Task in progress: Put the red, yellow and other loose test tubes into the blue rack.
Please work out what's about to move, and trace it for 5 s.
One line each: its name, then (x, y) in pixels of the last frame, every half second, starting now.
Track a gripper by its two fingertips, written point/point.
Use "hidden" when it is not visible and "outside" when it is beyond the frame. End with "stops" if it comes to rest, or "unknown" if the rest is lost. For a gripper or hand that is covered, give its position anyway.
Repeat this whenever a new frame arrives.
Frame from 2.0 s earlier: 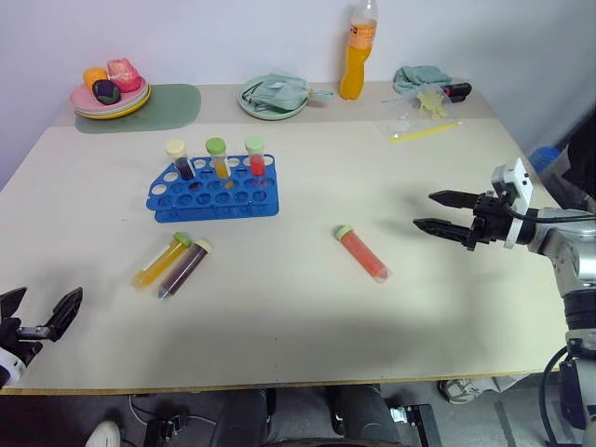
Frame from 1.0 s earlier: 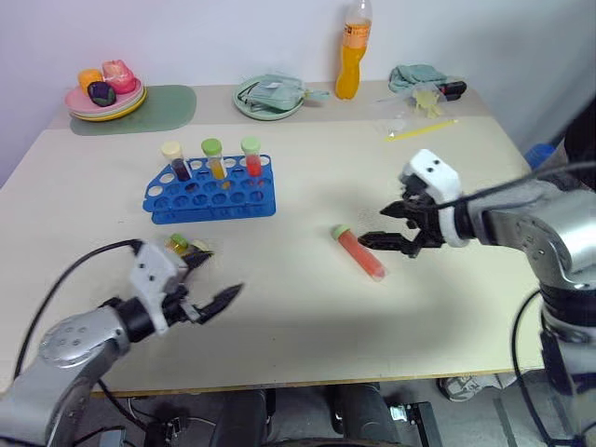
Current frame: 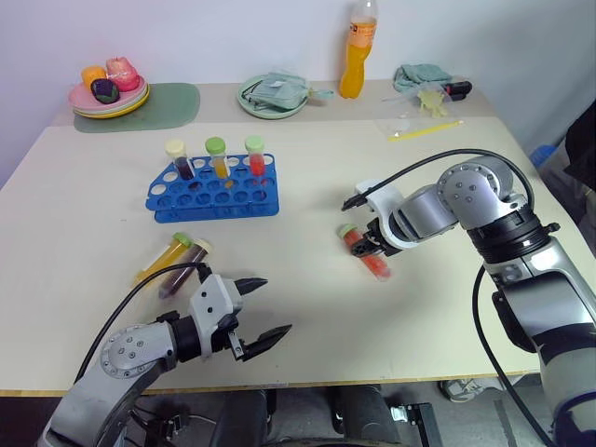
red test tube with pale green cap: (365, 252) (299, 183) (250, 161) (253, 169) (253, 167) (250, 170) (252, 174) (254, 183) stops
left gripper: (267, 280)/(292, 325) (230, 261)/(262, 293) (168, 237)/(212, 252) (172, 227)/(218, 244) (176, 227)/(221, 245) (183, 221)/(226, 238) (184, 219)/(229, 237) (181, 220)/(226, 237) (142, 203)/(189, 223) (158, 241)/(190, 262) (154, 240)/(182, 259)
right gripper: (352, 251)/(369, 237) (286, 186)/(304, 173) (235, 155)/(256, 149) (241, 165)/(261, 159) (241, 162)/(261, 156) (237, 167)/(256, 159) (240, 171)/(261, 165) (229, 179)/(260, 155) (282, 225)/(296, 187) (305, 273)/(304, 226) (303, 272)/(304, 226)

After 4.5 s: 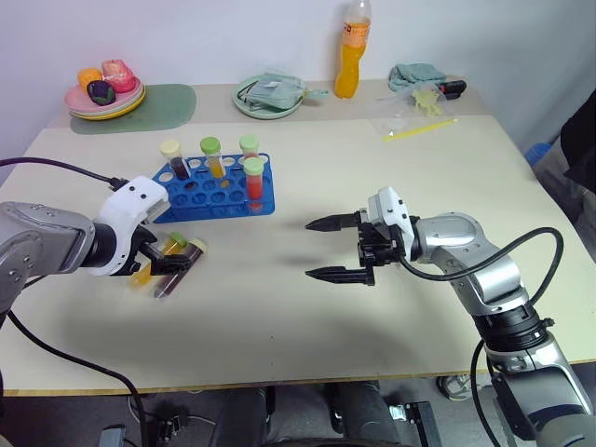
yellow test tube with green cap: (162, 261) (162, 261) (162, 261) (162, 261) (138, 255) (170, 177) (211, 169) (214, 173) (219, 180) stops
left gripper: (158, 241)/(190, 262) (154, 240)/(182, 259) (149, 239)/(174, 257) (154, 244)/(172, 259) (143, 244)/(154, 252) (166, 167)/(181, 174) (198, 163)/(219, 159) (197, 164)/(224, 163) (191, 166)/(234, 171) (175, 183)/(216, 193) (172, 237)/(202, 250)
right gripper: (305, 273)/(304, 226) (303, 272)/(304, 226) (300, 272)/(304, 226) (299, 273)/(304, 227) (299, 272)/(304, 225) (292, 254)/(303, 211) (287, 236)/(302, 197) (290, 237)/(306, 198) (290, 237)/(306, 198) (295, 246)/(307, 205) (303, 263)/(307, 218)

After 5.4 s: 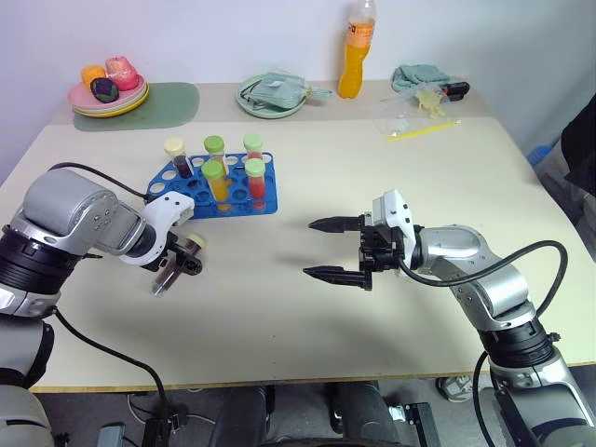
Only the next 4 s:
dark brown test tube with cream cap: (179, 264) (178, 247) (124, 181) (169, 170) (183, 169) (181, 174) (179, 171) (182, 173) (183, 186)
left gripper: (178, 251)/(199, 269) (176, 238)/(192, 247) (113, 179)/(135, 175) (158, 169)/(179, 165) (173, 162)/(194, 159) (170, 170)/(190, 165) (167, 168)/(188, 165) (170, 169)/(191, 165) (159, 176)/(203, 177)
right gripper: (303, 270)/(308, 225) (301, 275)/(306, 229) (289, 277)/(296, 232) (278, 276)/(285, 230) (278, 277)/(286, 230) stops

